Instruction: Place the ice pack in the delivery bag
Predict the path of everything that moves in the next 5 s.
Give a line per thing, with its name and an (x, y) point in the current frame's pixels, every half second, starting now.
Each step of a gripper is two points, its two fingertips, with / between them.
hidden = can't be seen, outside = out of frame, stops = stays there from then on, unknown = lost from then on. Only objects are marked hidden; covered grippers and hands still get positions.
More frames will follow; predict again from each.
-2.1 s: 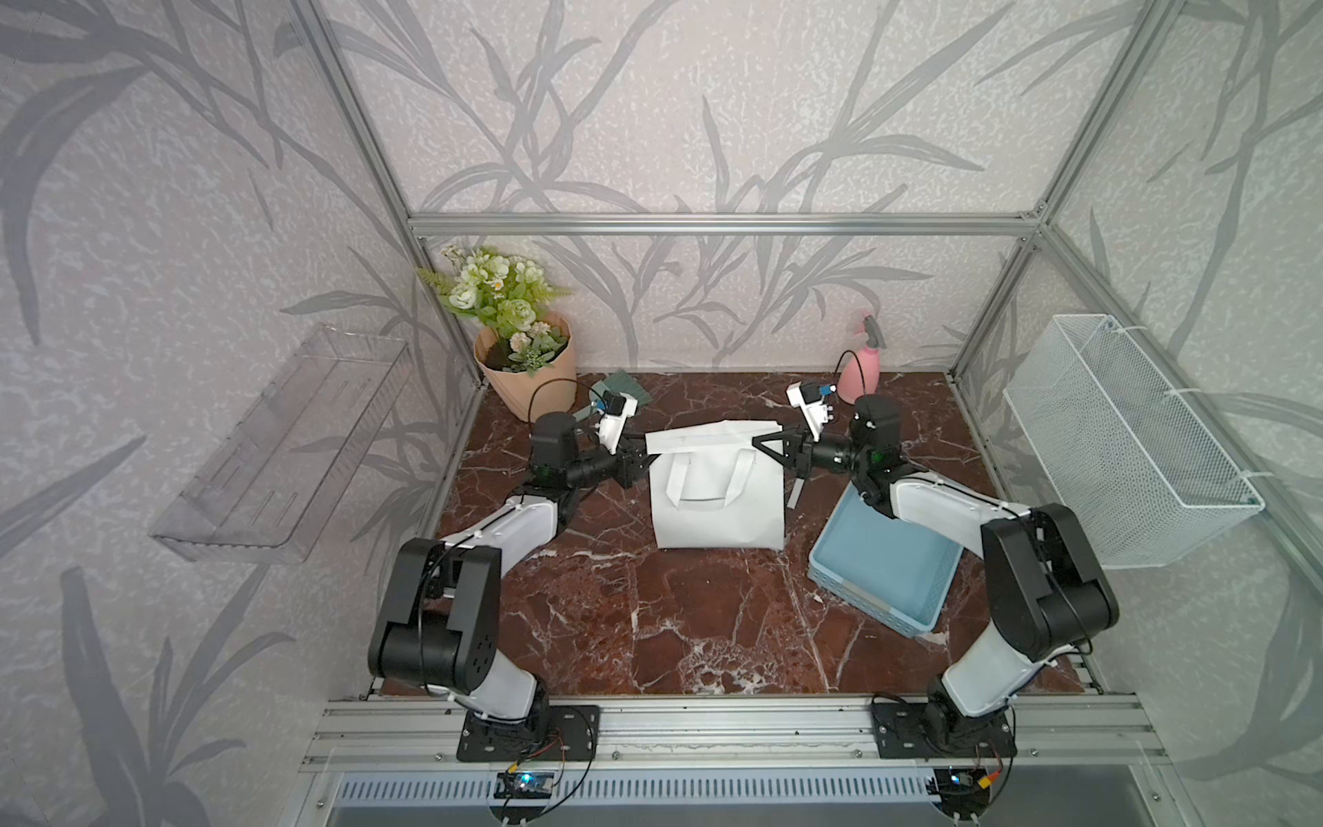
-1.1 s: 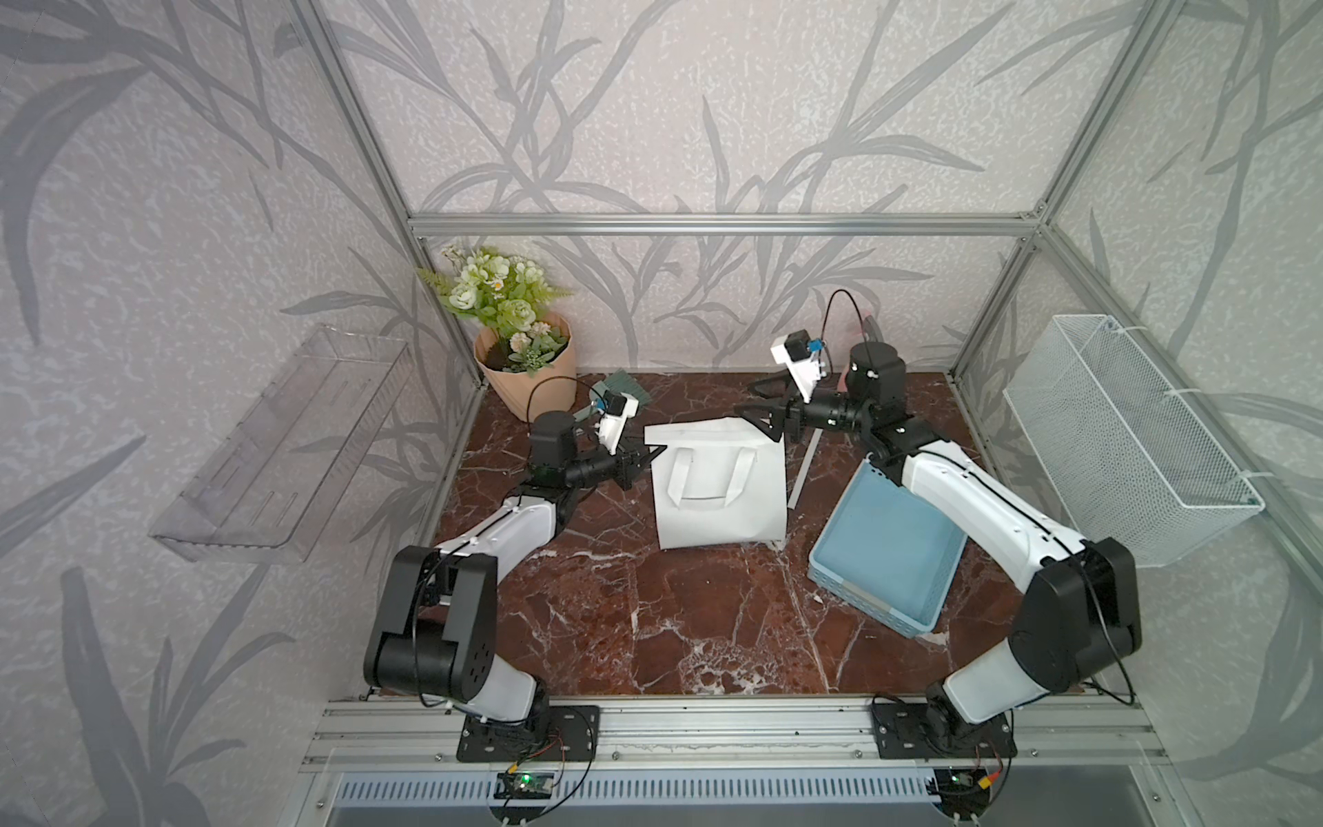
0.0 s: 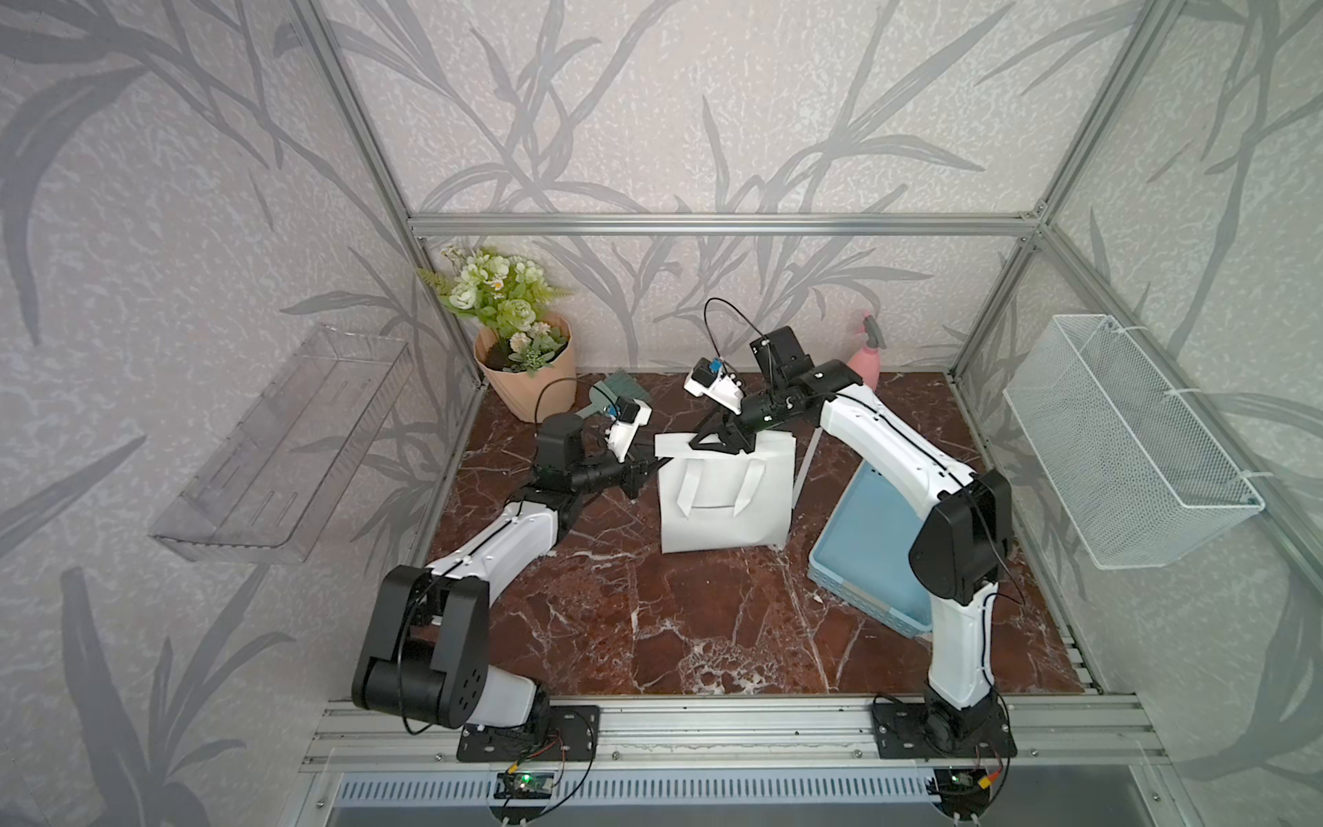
robot's left gripper: (671, 450)/(672, 451) (672, 453)/(675, 455) (636, 430)/(659, 449) (669, 447)/(681, 460) (679, 453)/(680, 454) (678, 459)/(679, 460) (676, 462)/(677, 463) (674, 461)/(675, 462) (674, 464)/(675, 465) (667, 451)/(679, 468) (692, 401)/(711, 429)
robot's right gripper: (690, 447)/(693, 435) (696, 453)/(697, 451) (698, 457)/(698, 455) (698, 457)/(698, 455) (713, 470)/(717, 447) (724, 467)/(729, 444) (742, 466)/(750, 438) (729, 465)/(734, 438) (725, 458)/(726, 455) (727, 466)/(733, 441) (775, 451)/(801, 422)

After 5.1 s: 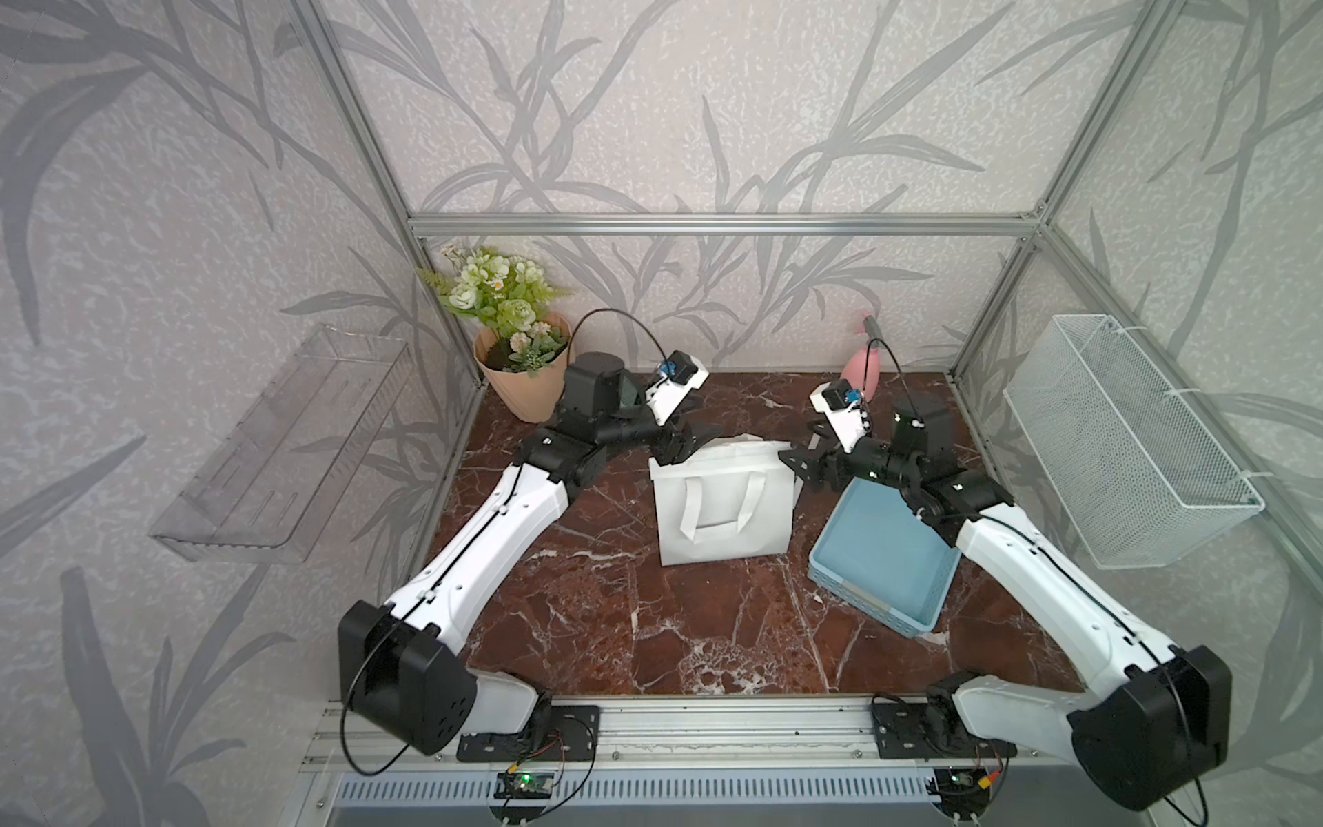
white insulated delivery bag: (724, 500) (724, 500) (723, 500) (702, 494) (585, 458) (536, 446) (518, 442) (506, 439) stops
robot's left gripper: (701, 401)/(719, 428) (723, 437)/(738, 465) (728, 455)/(731, 462) (711, 451)/(712, 452) (584, 409)/(585, 410) (513, 405)/(515, 405) (482, 380)/(543, 385) (558, 457)/(612, 458) (523, 480)/(576, 473) stops
robot's right gripper: (779, 454)/(806, 426) (797, 469)/(834, 440) (801, 468)/(839, 440) (801, 464)/(840, 436) (797, 456)/(835, 431) (796, 455)/(834, 432) (801, 451)/(842, 430) (853, 468)/(909, 465) (881, 477)/(936, 481) (875, 475)/(927, 478) (866, 478)/(915, 480)

